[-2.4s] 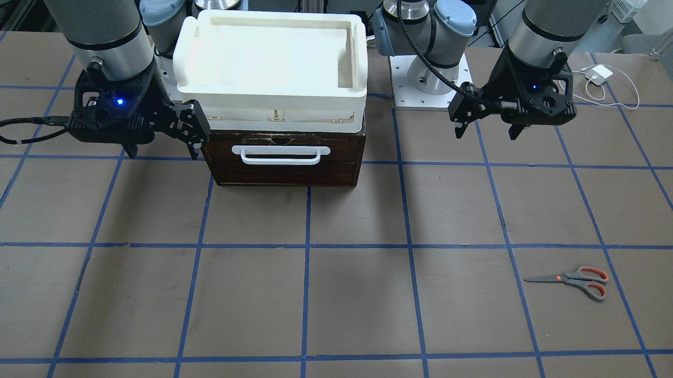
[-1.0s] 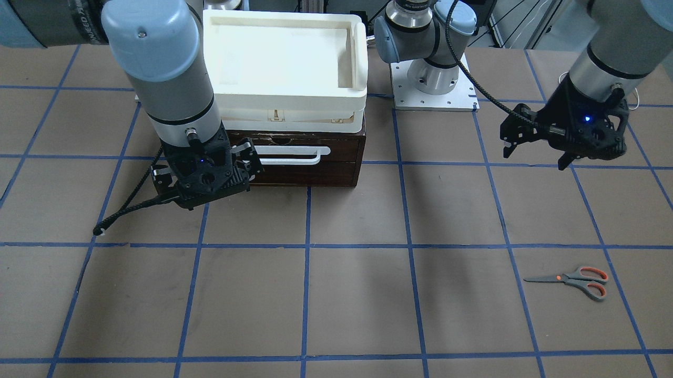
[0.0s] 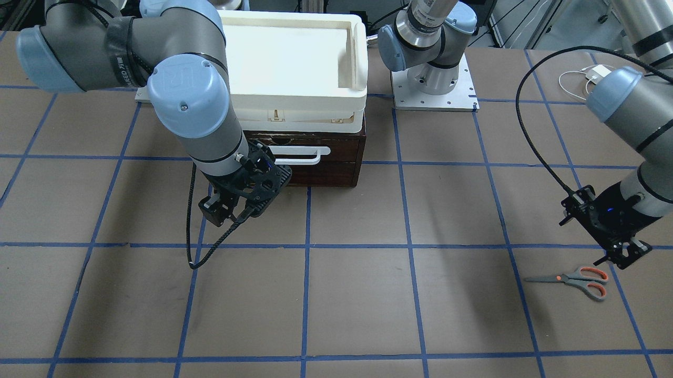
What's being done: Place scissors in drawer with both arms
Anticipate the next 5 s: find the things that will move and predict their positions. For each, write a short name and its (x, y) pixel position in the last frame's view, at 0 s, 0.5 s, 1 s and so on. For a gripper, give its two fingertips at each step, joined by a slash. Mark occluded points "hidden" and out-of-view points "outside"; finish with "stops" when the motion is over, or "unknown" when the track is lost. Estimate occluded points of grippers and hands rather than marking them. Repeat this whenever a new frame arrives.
scissors with orange-grey handles: (574, 281) (574, 281) (574, 281) (574, 281) (574, 281) (574, 281) (574, 281) (574, 282) (578, 283) (584, 283) (583, 270)
robot's left gripper: (593, 261)/(561, 225) (587, 289)/(569, 251) (577, 301)/(567, 264) (572, 301)/(564, 264) (570, 299)/(562, 265) (568, 299)/(561, 266) (567, 299)/(560, 266) (565, 296)/(560, 269) (568, 287)/(566, 276) (573, 288)/(571, 277) (573, 274)/(571, 262)
robot's right gripper: (263, 182)/(232, 217) (261, 177)/(243, 217) (269, 172)/(255, 213) (275, 175)/(269, 216) (279, 167)/(274, 206) (279, 160)/(274, 200) (278, 159)/(274, 199) (278, 158)/(273, 198) (277, 157)/(272, 197) (277, 159)/(273, 199) (280, 164)/(276, 203)

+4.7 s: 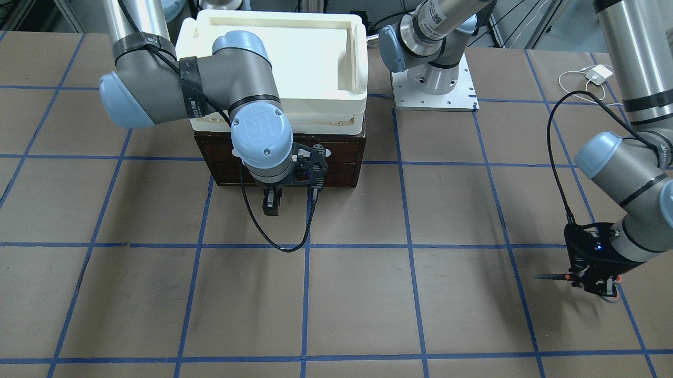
scissors with orange-grey handles: (585, 279) (581, 263) (577, 248) stops
wooden drawer with white handle: (283, 132) (283, 134) (283, 137) (283, 139) (283, 142) (283, 147) (282, 157) (282, 167) (281, 173) (281, 179) (280, 184)
robot's left gripper: (573, 285)/(570, 273) (572, 263)/(569, 251) (568, 254)/(566, 241) stops
robot's right gripper: (278, 162)/(274, 201) (283, 166)/(280, 205) (285, 171)/(283, 210) (284, 172)/(282, 211) (284, 175)/(283, 214) (286, 185)/(286, 224) (285, 195)/(285, 234) (288, 214)/(287, 255) (285, 232)/(284, 274) (284, 239)/(282, 281) (283, 241)/(280, 283)

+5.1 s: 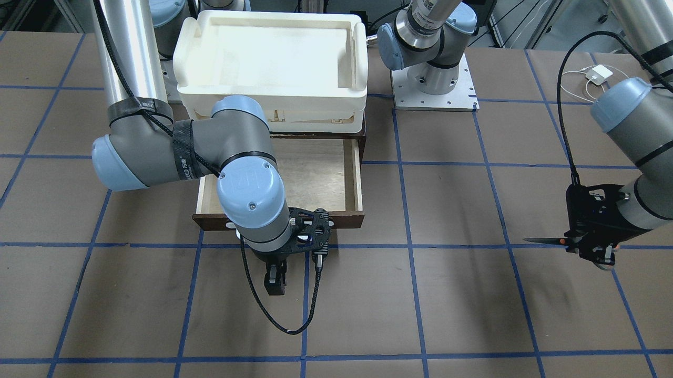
scissors with orange-grey handles: (577, 245) (575, 245) (572, 246) (552, 244) (508, 235) (450, 216) (378, 193) (335, 179) (308, 173) (307, 179) (306, 187)
robot's left gripper: (567, 250)/(566, 237) (566, 250)/(564, 238) (565, 251)/(563, 239) (545, 251)/(543, 238) (501, 240)/(498, 226) (442, 221)/(439, 208) (367, 196)/(365, 184) (321, 178)/(321, 166) (301, 174)/(303, 163) (299, 178)/(300, 167) (298, 182)/(301, 155)
robot's right gripper: (283, 240)/(280, 283) (283, 234)/(279, 278) (270, 202)/(263, 248) (224, 146)/(206, 193) (203, 124)/(167, 167) (197, 122)/(143, 150) (197, 115)/(138, 130) (182, 114)/(120, 122) (170, 116)/(106, 119) stops

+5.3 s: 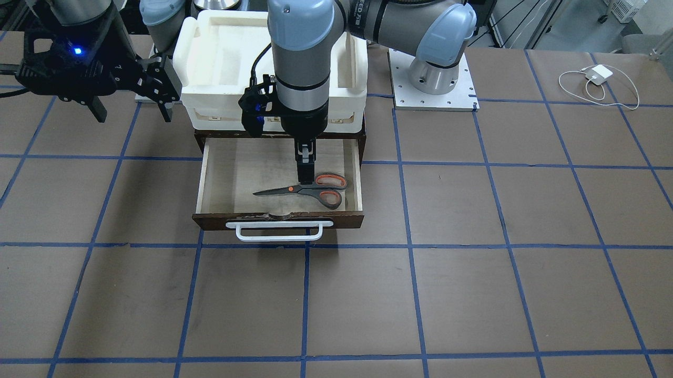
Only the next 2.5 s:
robot's left gripper: (307, 181)/(305, 151) (362, 180)/(333, 155) (466, 186)/(413, 171) (502, 176)/(450, 172) (509, 165)/(458, 163) (506, 160)/(455, 158)

